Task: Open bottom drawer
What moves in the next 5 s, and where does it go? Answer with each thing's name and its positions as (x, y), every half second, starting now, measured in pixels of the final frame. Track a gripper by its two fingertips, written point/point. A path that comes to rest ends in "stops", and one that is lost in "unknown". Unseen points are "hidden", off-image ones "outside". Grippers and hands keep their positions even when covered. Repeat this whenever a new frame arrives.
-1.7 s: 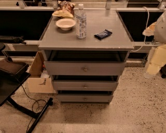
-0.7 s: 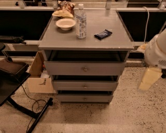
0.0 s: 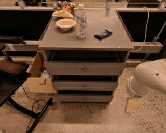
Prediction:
robot gripper with yellow fingers: (128, 113)/(127, 80) (125, 116)/(125, 85) (123, 119)/(123, 91) (117, 120)/(116, 93) (109, 118)/(108, 95) (104, 116)/(103, 96) (103, 116)/(102, 96) (102, 115)/(101, 97) (101, 113)/(100, 95) (100, 111)/(99, 94) (98, 106)/(98, 96)

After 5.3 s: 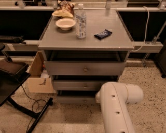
grey drawer with round knob: (85, 98) (85, 99) (85, 100) stops
robot gripper with yellow fingers: (98, 102)/(98, 98) (98, 104)/(98, 101) (98, 105)/(98, 102) (99, 106)/(99, 102) (99, 107)/(99, 103) (100, 108)/(100, 104) (100, 108)/(100, 104) (100, 108)/(100, 104) (100, 108)/(100, 104) (100, 113)/(99, 103) (100, 119)/(99, 100)

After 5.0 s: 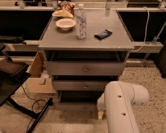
grey drawer with round knob: (85, 101) (85, 102) (85, 103) (85, 104) stops
robot gripper with yellow fingers: (100, 119)/(99, 100) (100, 119)/(99, 104) (100, 116)/(100, 108) (101, 115)/(100, 109) (102, 115)/(101, 111) stops

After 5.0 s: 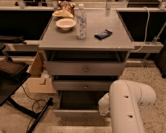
robot gripper with yellow fingers: (102, 115)/(102, 111) (102, 119)/(102, 109) (101, 122)/(101, 106) (101, 123)/(100, 104) (100, 122)/(100, 105) (99, 122)/(99, 106) (99, 118)/(99, 109) (100, 116)/(100, 111) stops

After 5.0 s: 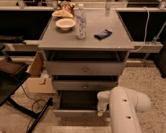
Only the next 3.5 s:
robot gripper with yellow fingers: (100, 116)/(100, 111) (100, 116)/(100, 111) (100, 116)/(100, 111) (100, 116)/(100, 111) (100, 116)/(100, 111) (100, 117)/(100, 109) (101, 122)/(101, 103) (106, 122)/(103, 101)

